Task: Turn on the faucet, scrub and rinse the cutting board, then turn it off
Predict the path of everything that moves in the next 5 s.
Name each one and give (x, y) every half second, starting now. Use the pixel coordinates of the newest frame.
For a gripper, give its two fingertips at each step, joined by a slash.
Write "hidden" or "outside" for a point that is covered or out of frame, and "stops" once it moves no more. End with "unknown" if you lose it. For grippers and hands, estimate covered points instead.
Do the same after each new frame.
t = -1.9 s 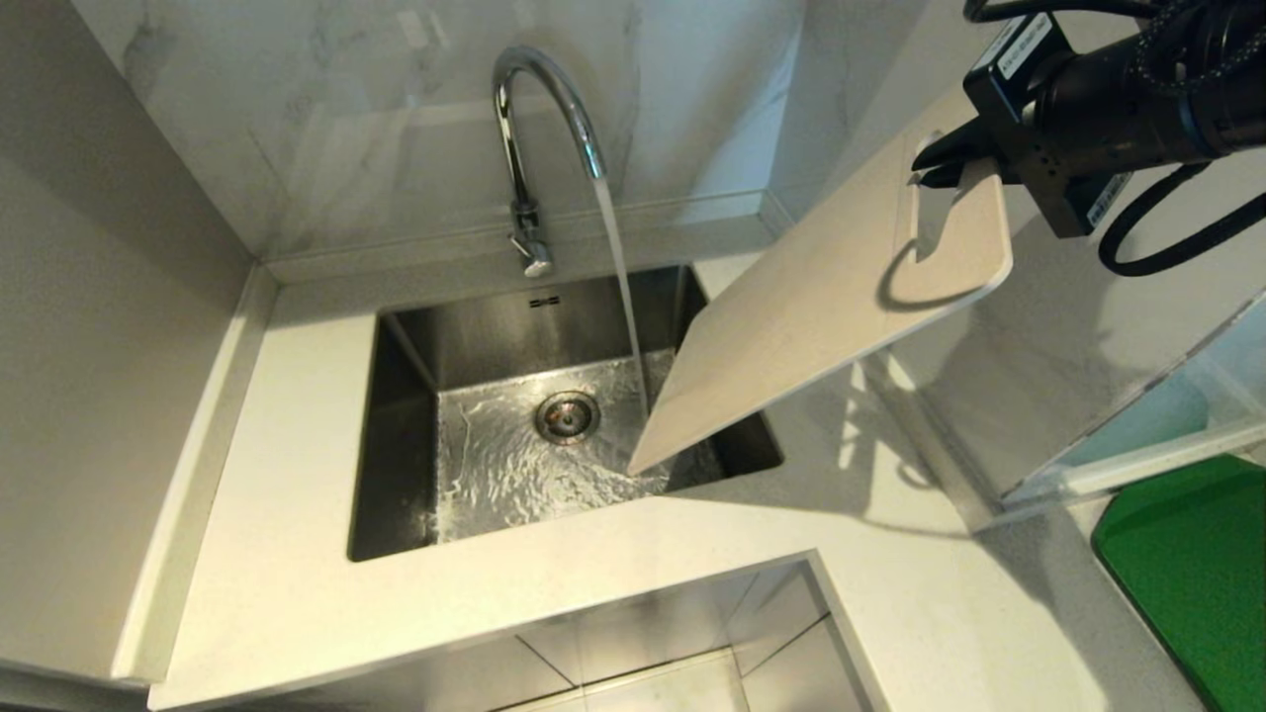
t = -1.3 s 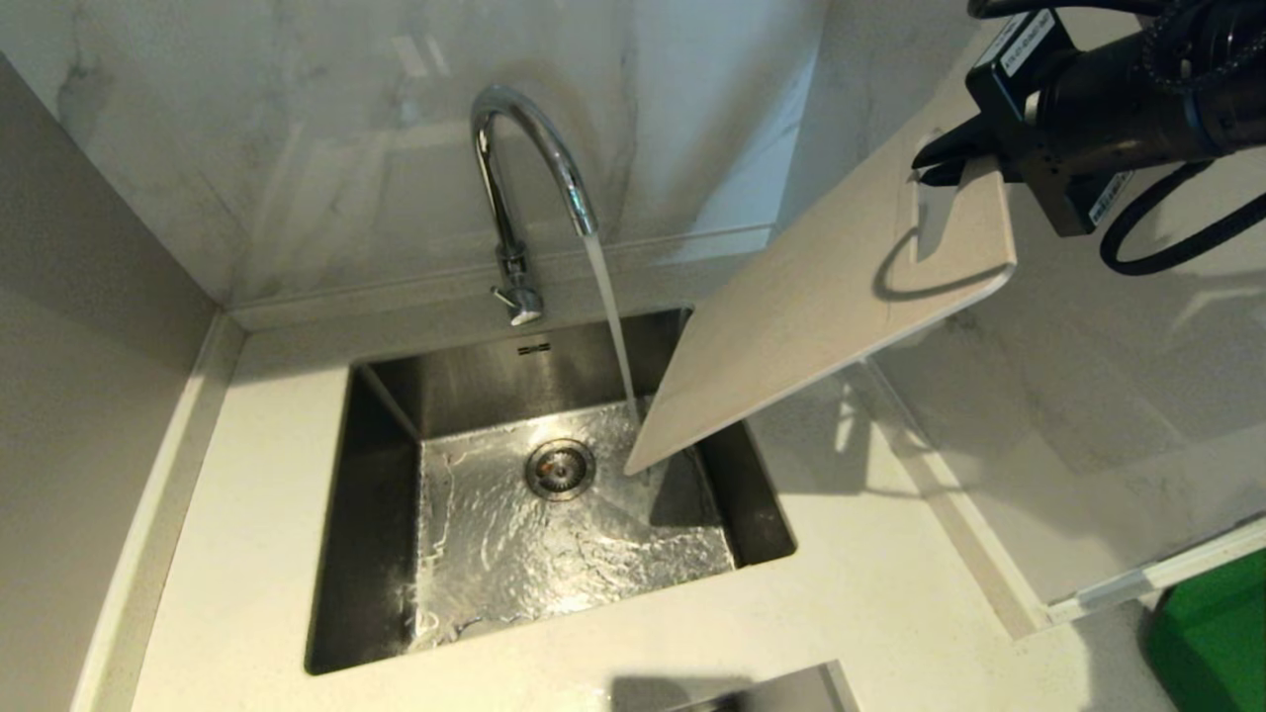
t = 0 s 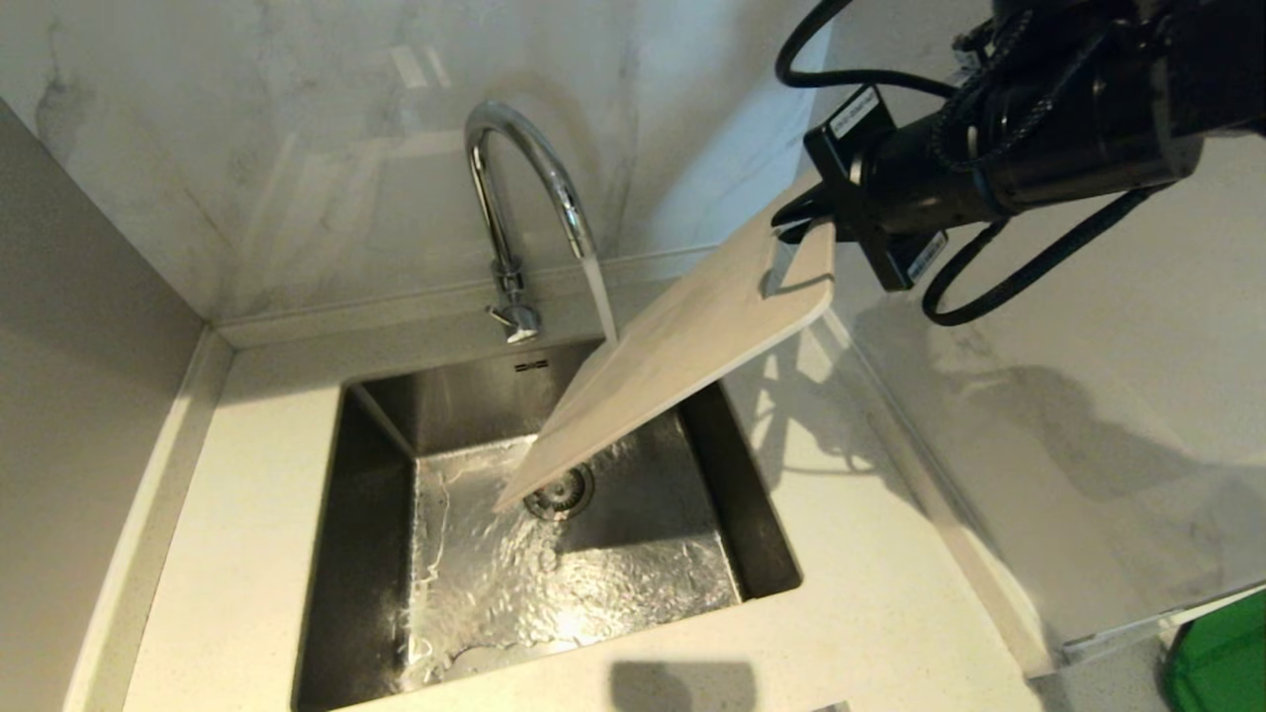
beige cutting board: (675, 350) (648, 376) (720, 393) (836, 434) (858, 460) (880, 486) (867, 511) (853, 513) (846, 497) (846, 477) (861, 466)
yellow and green sponge: hidden hidden hidden hidden hidden (449, 247) (519, 280) (589, 336) (658, 451) (671, 551) (609, 585)
robot's left gripper: outside outside outside outside (59, 633)/(61, 634) (326, 333)/(327, 333) (559, 385)/(560, 384) (589, 425)/(590, 424) (676, 574)/(678, 574) (703, 620)/(705, 621) (620, 643)/(622, 643)
robot's right gripper: (783, 222)/(788, 230) (742, 261)/(746, 268) (786, 247)/(793, 254) (918, 260)/(926, 269) (939, 278)/(948, 288) (963, 270)/(971, 281) (894, 327)/(903, 337) (880, 336)/(888, 345) (877, 324)/(886, 333) (883, 283)/(891, 294) (904, 264)/(912, 277)

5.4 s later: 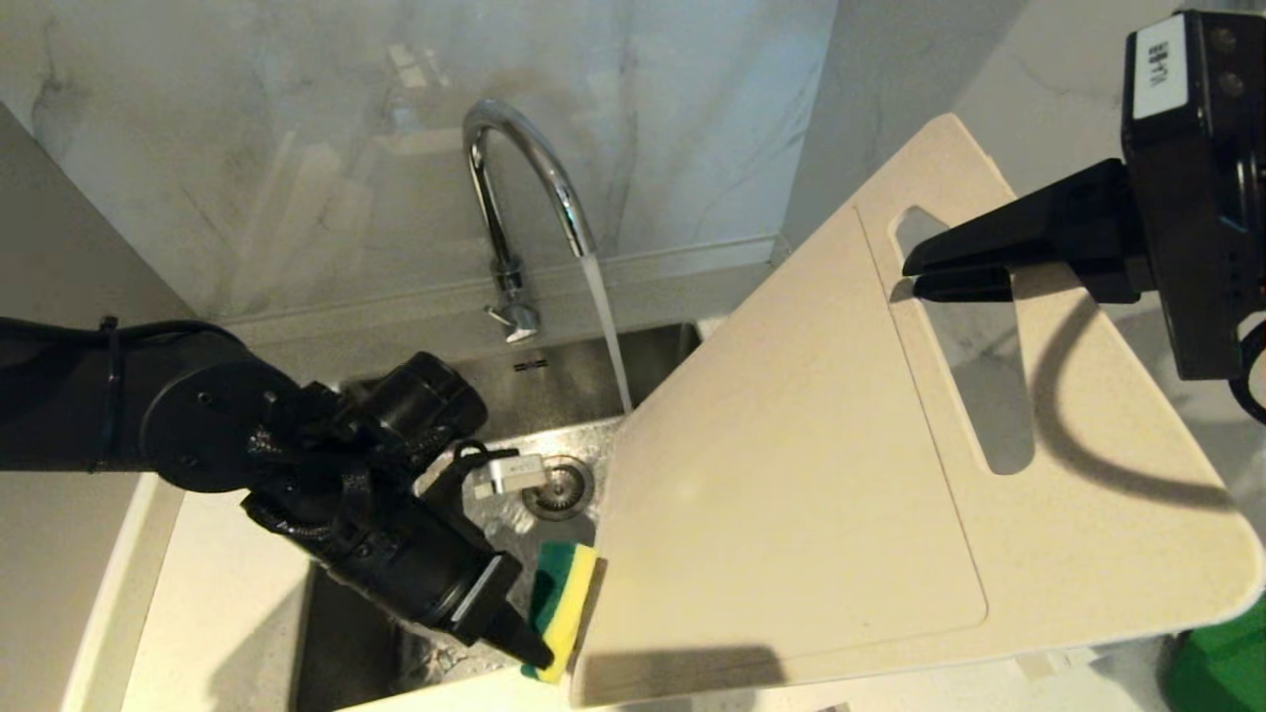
beige cutting board: (872, 457) (882, 481) (878, 489) (887, 488) (866, 479) (798, 456) (696, 370) (670, 364) (663, 362) (767, 402) (910, 449)
yellow and green sponge: (560, 611) (556, 415) (672, 378) (674, 495) (575, 536) (407, 493) (326, 442) (310, 435) (310, 444) (316, 443) (327, 443)
robot's left gripper: (547, 668)/(549, 668) (545, 458)/(547, 459) (662, 438)/(664, 438) (663, 559)/(665, 560) (564, 619)/(566, 621) (410, 556)/(412, 557) (345, 499)/(347, 500) (338, 495)/(339, 495) (334, 506)/(336, 506) (339, 505)/(341, 506) (347, 503)/(349, 504)
robot's right gripper: (910, 262)/(919, 275) (910, 298)/(919, 311) (907, 309)/(916, 321) (914, 302)/(923, 314) (912, 302)/(921, 315) (839, 329)/(848, 338) (764, 255)/(771, 264) (735, 252)/(742, 260) (731, 251)/(737, 259) (799, 303)/(808, 307) (966, 369)/(977, 373)

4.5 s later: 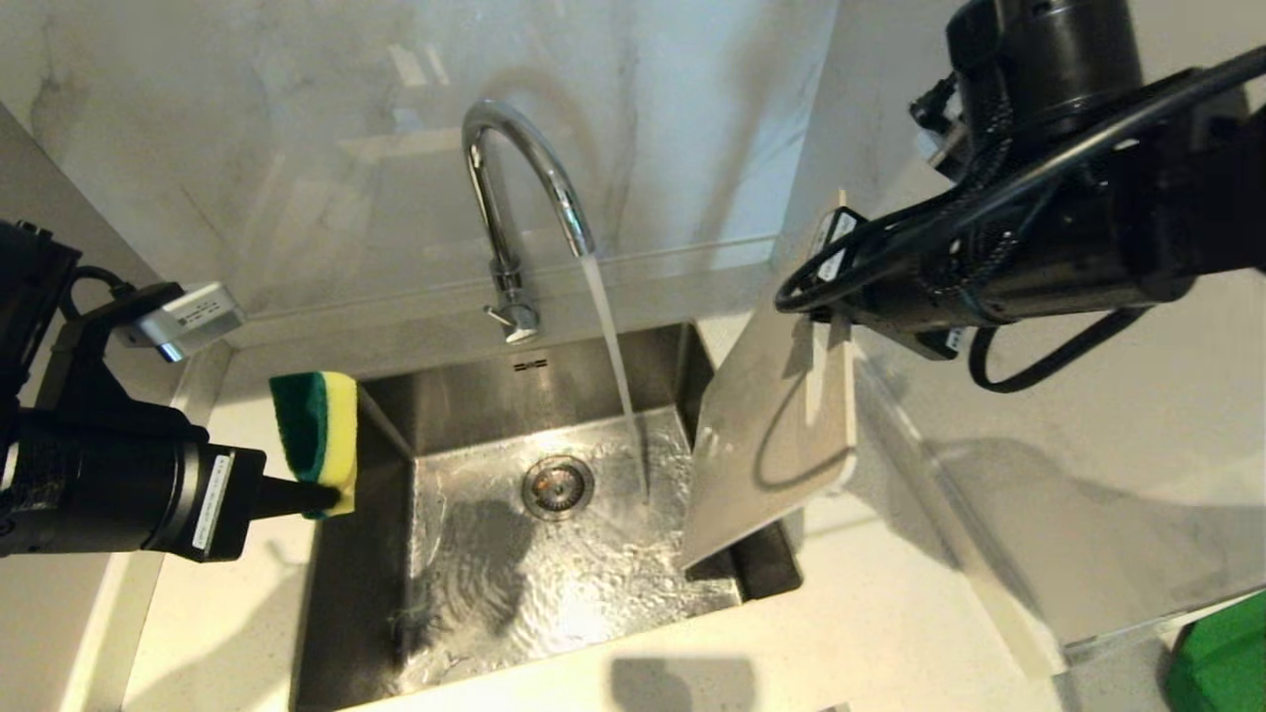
beige cutting board: (775, 405) (920, 452) (960, 447) (990, 449) (979, 593) (927, 619) (885, 645) (840, 667) (752, 647) (700, 638) (669, 629)
yellow and green sponge: (316, 443) (328, 443) (349, 444) (370, 445) (370, 441) (368, 439) (370, 441) (372, 443) (372, 439) (376, 423) (375, 424)
robot's left gripper: (339, 505)/(341, 506) (349, 503)/(350, 503) (374, 506)/(376, 507) (387, 506)/(389, 506) (387, 502)/(389, 503) (386, 500)/(388, 501) (387, 504)/(389, 504) (389, 504)/(391, 505) (390, 498)/(392, 499) (394, 485)/(396, 485) (394, 487)/(396, 487)
robot's right gripper: (806, 305)/(815, 310) (980, 366)/(991, 370) (1119, 205)/(1128, 216) (1132, 306)/(1141, 320) (1078, 489)/(1089, 498) (1069, 565)/(1081, 570) outside/(1157, 710) (1039, 675)/(1058, 673) (931, 642)/(949, 642) (876, 636)/(893, 636) (838, 606)/(854, 608)

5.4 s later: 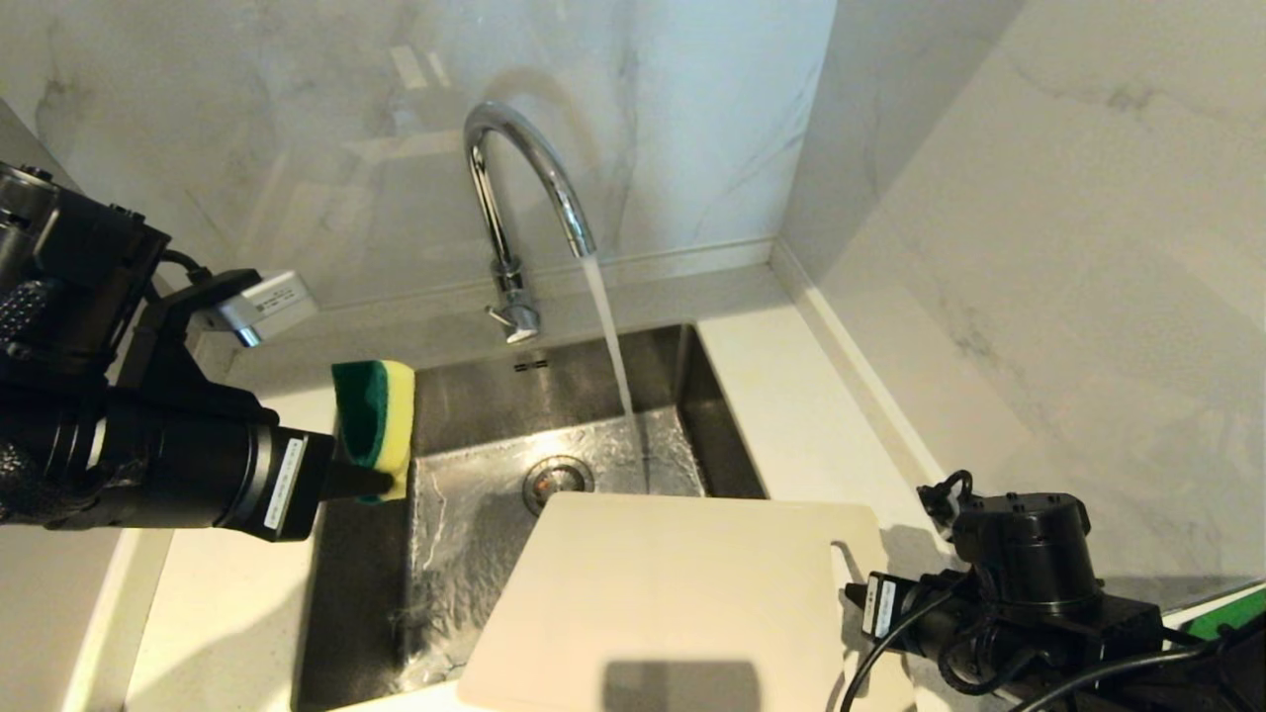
yellow and green sponge: (372, 429) (370, 437) (368, 435) (365, 435) (364, 448) (358, 456) (348, 452) (343, 450) (340, 448) (335, 447) (326, 452)
robot's left gripper: (392, 492)/(394, 492) (387, 499)/(389, 499) (387, 499)/(389, 499) (384, 494)/(386, 494) (387, 511)/(389, 512) (368, 519)/(370, 519) (359, 515)/(361, 516) (360, 509)/(362, 509) (361, 505)/(363, 505) (354, 509)/(356, 510) (345, 515)/(347, 515)
robot's right gripper: (850, 588)/(885, 596) (835, 574)/(907, 589) (820, 531)/(880, 550) (901, 488)/(904, 490) outside outside outside outside outside outside outside

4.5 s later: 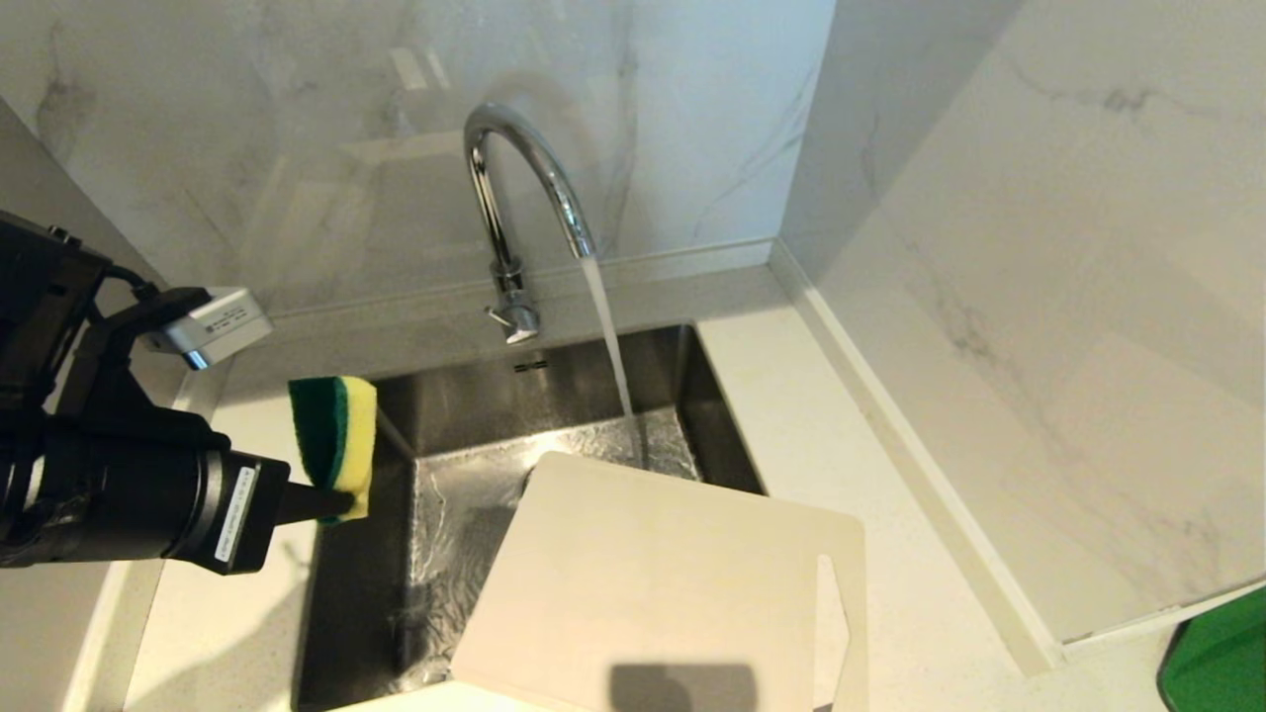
yellow and green sponge: (334, 447) (325, 453) (323, 451) (317, 471) (311, 493) (247, 507) (247, 518) stops
robot's left gripper: (354, 510)/(356, 510) (345, 515)/(347, 516) (343, 514)/(345, 514) (364, 527)/(366, 527) (317, 538)/(318, 538) (245, 549)/(247, 549) (207, 546)/(266, 538) (232, 460)/(313, 462) (385, 399)/(441, 409) (483, 371)/(485, 371) (508, 371)/(509, 371)

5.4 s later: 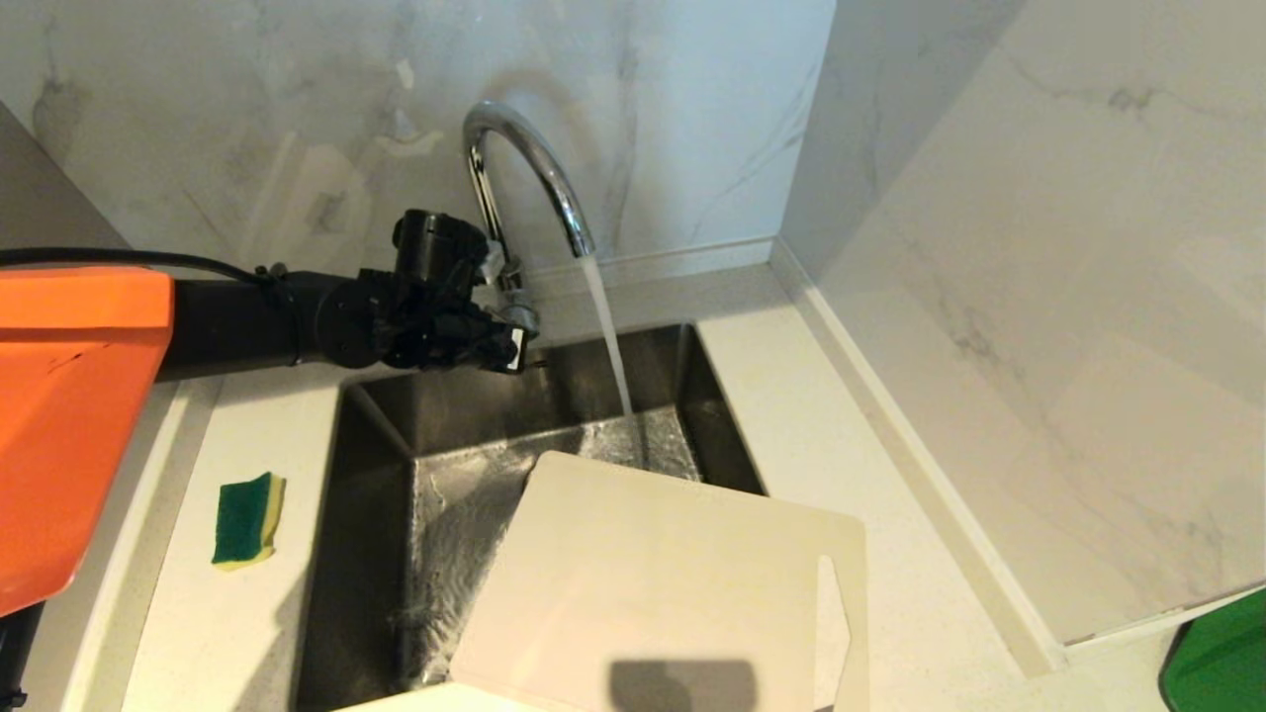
robot's left gripper: (501, 355)/(502, 355) (496, 331)/(498, 331) (488, 322)/(489, 322) (489, 298)/(490, 299) (501, 297)/(502, 298) (504, 307)/(506, 307) (514, 322)/(516, 322) (523, 313)/(524, 313) (493, 284)/(494, 284) (468, 277)/(469, 277) (443, 275)/(444, 275)

